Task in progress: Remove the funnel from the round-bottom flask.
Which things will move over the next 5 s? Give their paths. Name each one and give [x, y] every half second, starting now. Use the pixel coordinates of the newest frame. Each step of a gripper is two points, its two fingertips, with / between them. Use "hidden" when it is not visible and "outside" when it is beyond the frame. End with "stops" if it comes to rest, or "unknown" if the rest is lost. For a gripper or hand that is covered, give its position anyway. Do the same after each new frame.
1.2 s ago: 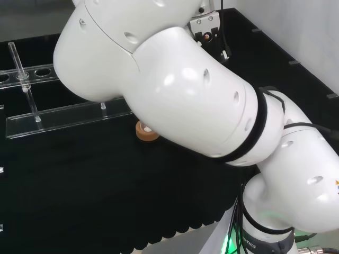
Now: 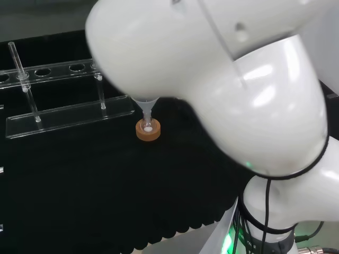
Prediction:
robot gripper: [149, 72]/[179, 67] [135, 73]/[170, 70] [127, 87]/[166, 81] [129, 98]/[164, 88] [133, 105]/[163, 93] [133, 107]/[161, 96] [134, 108]/[160, 98] [136, 111]/[161, 101] [139, 114]/[163, 104] [139, 110]/[162, 102] [139, 107]/[162, 100]

